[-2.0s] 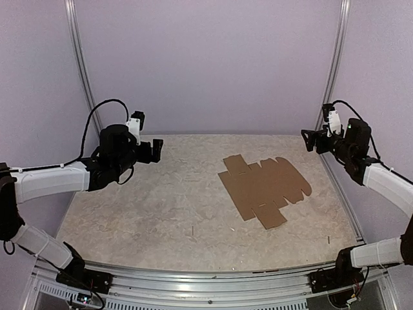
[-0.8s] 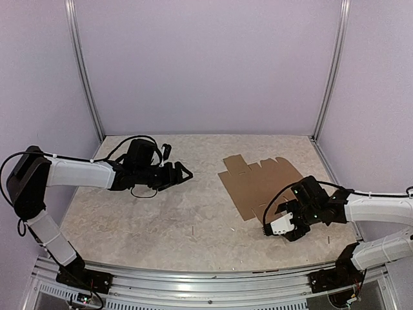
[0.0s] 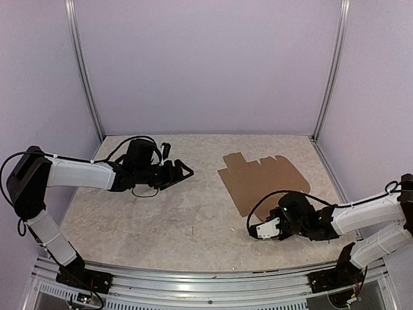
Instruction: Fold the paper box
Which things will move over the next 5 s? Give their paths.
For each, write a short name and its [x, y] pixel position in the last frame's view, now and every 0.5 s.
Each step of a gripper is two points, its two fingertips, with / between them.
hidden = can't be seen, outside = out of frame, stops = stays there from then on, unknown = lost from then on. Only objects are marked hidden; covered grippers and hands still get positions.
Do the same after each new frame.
brown cardboard box blank: [262, 186] [245, 183] [243, 186] [241, 189] [241, 195] [241, 203] [241, 211] [240, 213] [241, 213] [239, 219] [232, 227]
robot's left gripper: [179, 180]/[193, 173] [198, 193]/[209, 181] [212, 186]/[218, 177] [212, 184]/[212, 184] [208, 176]/[209, 176] [205, 193]/[205, 193] [205, 196]/[205, 196] [204, 196]/[204, 196] [206, 192]/[206, 192] [207, 196]/[208, 196] [205, 201]/[206, 201]
robot's right gripper: [268, 218]/[268, 218] [256, 205]/[256, 205] [254, 211]/[254, 211] [251, 211]/[250, 196] [262, 168]/[263, 150] [253, 162]/[254, 146] [251, 159]/[252, 144] [248, 155]/[251, 141] [248, 159]/[248, 154] [241, 192]/[241, 180] [235, 214]/[233, 201]

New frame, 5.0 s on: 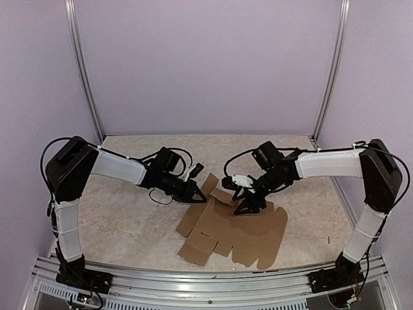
brown cardboard box blank: [232, 227] [230, 229] [230, 230] [230, 230] [231, 230] [229, 227] [232, 221] [235, 214] [237, 213] [238, 218] [232, 224]
robot's left gripper: [205, 201]/[206, 201] [198, 199]/[203, 198] [213, 185]/[215, 184] [213, 204]/[214, 204] [213, 201]/[217, 200] [188, 201]/[197, 200] [177, 226]/[188, 225] [164, 234]/[176, 229] [186, 222]/[195, 216] [190, 214]/[191, 214] [184, 203]/[185, 202]
robot's right gripper: [235, 214]/[234, 200] [230, 221]/[227, 207] [229, 226]/[226, 212] [233, 224]/[230, 211] [231, 207]/[232, 195] [230, 207]/[231, 191] [227, 187]/[229, 182] [250, 169]/[250, 169] [252, 170]/[252, 170] [254, 164]/[262, 158] [224, 198]/[225, 195]

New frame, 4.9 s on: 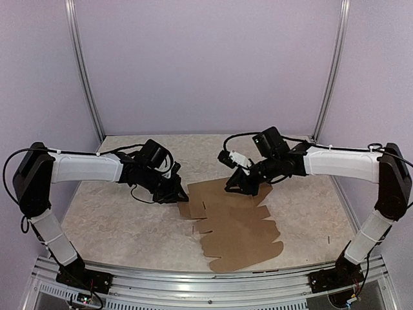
brown cardboard box blank: [232, 222] [227, 236] [226, 237] [225, 237] [227, 237] [231, 236] [241, 228] [248, 221] stops
robot's left gripper: [186, 201]/[188, 200] [180, 211]/[187, 209] [162, 218]/[173, 216] [158, 228]/[162, 227] [181, 213]/[185, 213] [197, 213]/[200, 213] [207, 212]/[211, 212] [210, 211]/[213, 211] [215, 197]/[218, 197] [227, 196]/[230, 196] [230, 200]/[232, 200]
robot's right gripper: [227, 188]/[229, 183] [221, 217]/[221, 216] [221, 219]/[221, 219] [218, 219]/[218, 219] [217, 219]/[217, 219] [219, 218]/[220, 217] [231, 211]/[235, 206] [244, 196]/[247, 190] [259, 217]/[260, 214] stops

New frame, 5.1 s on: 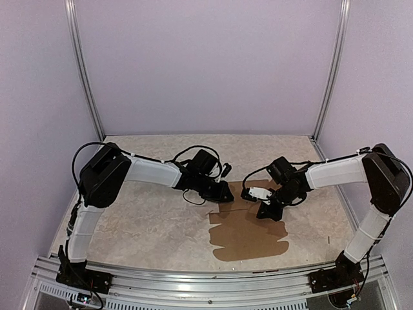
brown cardboard box blank: [247, 220] [247, 220] [245, 220] [245, 220] [249, 225] [249, 220] [250, 216] [256, 210] [260, 209] [256, 205] [255, 205]
robot's left gripper: [230, 200]/[232, 200] [230, 200]/[232, 200] [224, 194]/[229, 195] [188, 165]/[198, 162] [189, 180]/[198, 176] [194, 197]/[203, 192] [204, 188]/[205, 188] [220, 170]/[220, 170] [223, 168]/[224, 169] [222, 164]/[222, 165] [194, 140]/[201, 149]
robot's right gripper: [258, 217]/[258, 216] [258, 179]/[260, 173] [274, 167]/[281, 160] [274, 178]/[282, 173] [275, 185]/[275, 185] [276, 178]/[276, 178] [278, 176]/[279, 176] [282, 144]/[282, 126] [267, 161]/[261, 146] [261, 160]/[260, 157] [260, 160]/[260, 159]

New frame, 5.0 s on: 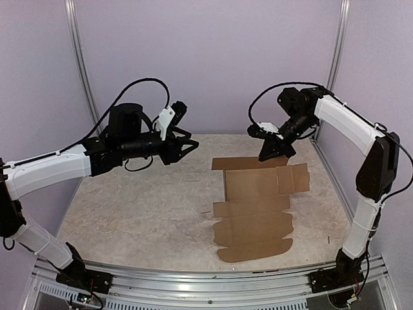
brown cardboard box blank: [255, 205] [242, 187] [224, 165] [217, 169] [216, 173] [215, 177] [217, 179] [219, 179] [218, 172] stops
robot's left gripper: [190, 136]/[197, 144] [199, 152]/[204, 158] [185, 112]/[193, 119] [189, 102]/[193, 109] [201, 116]/[204, 122] [211, 123]/[214, 130] [218, 132]/[219, 134] [217, 133]/[217, 133] [208, 130]/[208, 131] stops
robot's right gripper: [260, 160]/[260, 159] [257, 146]/[256, 146] [252, 128]/[252, 128] [251, 136]/[251, 136] [248, 141]/[248, 141] [247, 140]/[247, 140] [249, 143]/[248, 143] [257, 140]/[255, 136] [277, 143]/[276, 139] [268, 144]/[267, 138] [267, 149]/[265, 141]

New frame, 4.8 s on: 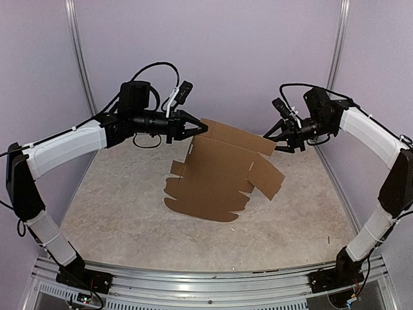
brown cardboard box blank: [219, 170] [220, 171] [219, 171] [219, 171] [218, 170] [218, 166] [219, 166] [224, 163] [226, 160] [220, 157] [221, 159]
robot's left gripper: [206, 127]/[206, 128] [206, 127]/[206, 127] [207, 127]/[207, 127] [206, 132]/[206, 132] [204, 128]/[204, 129] [204, 126]/[204, 127] [204, 127]/[205, 127] [224, 126]/[224, 126] [218, 121]/[218, 122] [197, 117]/[197, 117] [201, 120]/[201, 120]
robot's right gripper: [266, 147]/[264, 139] [270, 151]/[266, 142] [268, 151]/[265, 142] [276, 154]/[270, 140] [275, 156]/[268, 142] [266, 146]/[265, 137] [260, 133]/[260, 130] [261, 123]/[261, 122] [275, 108]/[279, 109] [283, 112]/[287, 107] [262, 128]/[263, 120]

